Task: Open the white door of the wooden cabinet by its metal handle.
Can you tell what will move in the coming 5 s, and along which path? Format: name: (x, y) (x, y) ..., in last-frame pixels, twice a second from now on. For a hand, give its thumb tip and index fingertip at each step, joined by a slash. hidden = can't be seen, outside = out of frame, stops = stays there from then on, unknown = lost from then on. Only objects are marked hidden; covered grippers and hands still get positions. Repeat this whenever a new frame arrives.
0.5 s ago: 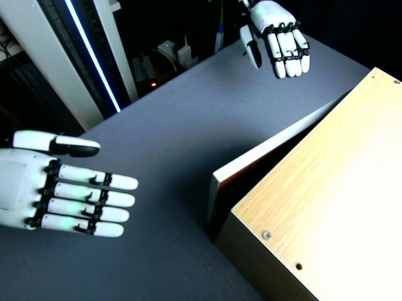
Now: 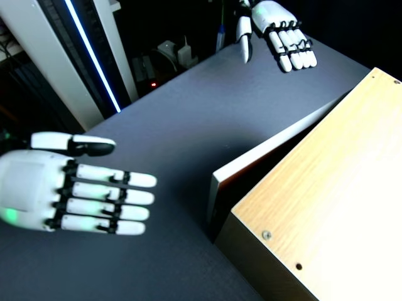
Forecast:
white cabinet door with brown inner face: (268, 164) (268, 164) (268, 164) (267, 163) (265, 160) (259, 148) (254, 129) (256, 118) (259, 109) (265, 100) (272, 94)
left robot hand: (115, 145)/(156, 181) (135, 153)/(179, 193) (156, 161)/(201, 205) (168, 165)/(216, 211) (170, 162)/(219, 206) (162, 136)/(215, 173) (154, 102)/(210, 125) (154, 91)/(208, 104) (160, 82)/(211, 88) (171, 70)/(220, 70) (178, 50)/(227, 45)
right robot hand: (246, 63)/(288, 71) (247, 64)/(287, 73) (247, 65)/(286, 75) (247, 66)/(285, 76) (246, 66)/(284, 77) (245, 65)/(283, 76) (245, 65)/(284, 76) (253, 63)/(292, 71) (258, 61)/(298, 66) (259, 58)/(301, 63) (259, 57)/(301, 62)

